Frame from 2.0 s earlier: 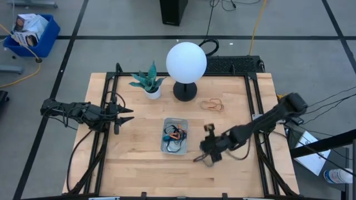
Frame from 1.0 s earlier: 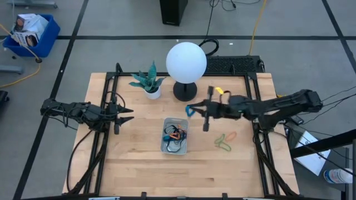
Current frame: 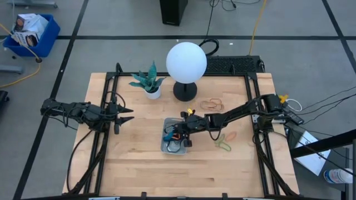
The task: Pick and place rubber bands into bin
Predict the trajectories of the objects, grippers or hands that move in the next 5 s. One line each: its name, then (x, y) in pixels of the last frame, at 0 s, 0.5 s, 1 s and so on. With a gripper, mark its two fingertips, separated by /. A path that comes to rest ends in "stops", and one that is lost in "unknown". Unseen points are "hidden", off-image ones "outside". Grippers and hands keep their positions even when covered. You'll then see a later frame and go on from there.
blue rubber band: (170, 133) (170, 134) (171, 135) (173, 137) (176, 141) stops
green rubber band: (220, 140) (220, 140) (220, 140) (220, 140) (220, 140) (220, 140) (220, 140) hidden hidden hidden (202, 114)
robot's right gripper: (172, 131)/(172, 131) (171, 132)/(171, 130) (172, 134)/(171, 127) (175, 131)/(175, 122) (186, 123)/(185, 114) (199, 123)/(198, 114) (215, 131)/(214, 124) (215, 141)/(214, 136) (215, 142)/(214, 139) (213, 140)/(213, 140) (202, 117)/(202, 117)

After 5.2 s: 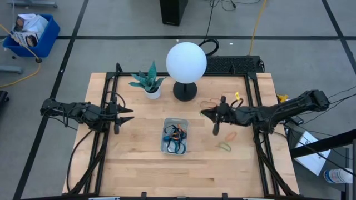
green rubber band: (202, 114) (199, 112) hidden hidden hidden hidden hidden (177, 131) stops
robot's right gripper: (201, 111)/(201, 111) (198, 107)/(198, 107) (182, 116)/(182, 116) (175, 124)/(175, 124) (175, 127)/(175, 127) (175, 128)/(175, 125) (176, 121)/(176, 115) (192, 109)/(192, 103) (204, 105)/(205, 101) (202, 106)/(203, 103) (202, 107)/(203, 104)

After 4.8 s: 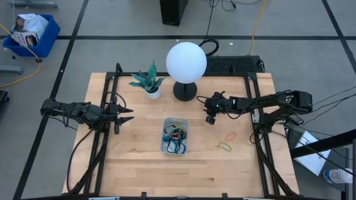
tan rubber band: (211, 106) hidden hidden hidden hidden (214, 101) (211, 92) (203, 101) (187, 117) (177, 129) (175, 129)
robot's right gripper: (203, 108)/(204, 105) (203, 106)/(204, 103) (202, 107)/(204, 105) (203, 109)/(203, 107) (203, 108)/(203, 107) (202, 94)/(202, 94) (213, 79)/(213, 79) (196, 100)/(196, 100) (179, 122)/(179, 122) (176, 129)/(176, 129) (175, 132)/(175, 132)

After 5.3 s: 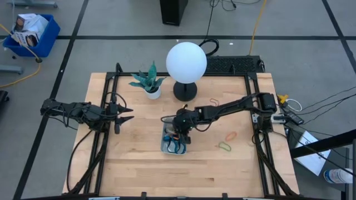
robot's right gripper: (174, 132)/(174, 132) (174, 126)/(174, 126) (176, 124)/(176, 124) (172, 125)/(173, 123) (171, 128)/(172, 122) (178, 117)/(177, 109) (198, 106)/(200, 99) (204, 110)/(206, 105) (204, 112)/(206, 108) (206, 112)/(207, 110) (206, 109)/(206, 109)

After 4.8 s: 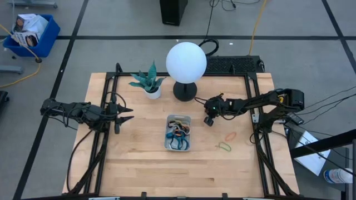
red rubber band: hidden (212, 108) (201, 100) (195, 109) (179, 129) (176, 133) stops
robot's right gripper: (207, 110)/(207, 110) (204, 102)/(204, 102) (209, 86)/(209, 86) (190, 102)/(190, 102) (177, 121)/(177, 121) (176, 131)/(176, 131) (177, 132)/(177, 132) (177, 133)/(176, 131) (184, 126)/(183, 120) (213, 129)/(211, 124) (221, 142)/(220, 137)

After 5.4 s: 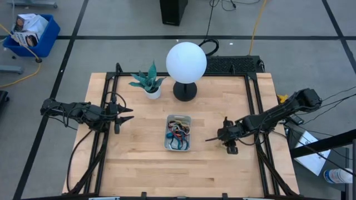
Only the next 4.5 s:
green rubber band: (224, 147) (224, 146) (223, 146) (220, 143) (213, 136) (206, 121) (194, 111) (181, 119) (175, 127) hidden
robot's right gripper: (222, 144)/(221, 140) (221, 143)/(220, 139) (221, 143)/(221, 139) (221, 141)/(220, 139) (214, 139)/(214, 139) (204, 115)/(204, 115) (198, 102)/(198, 102) (177, 115)/(177, 115) (174, 125)/(174, 125) (174, 128)/(174, 128)

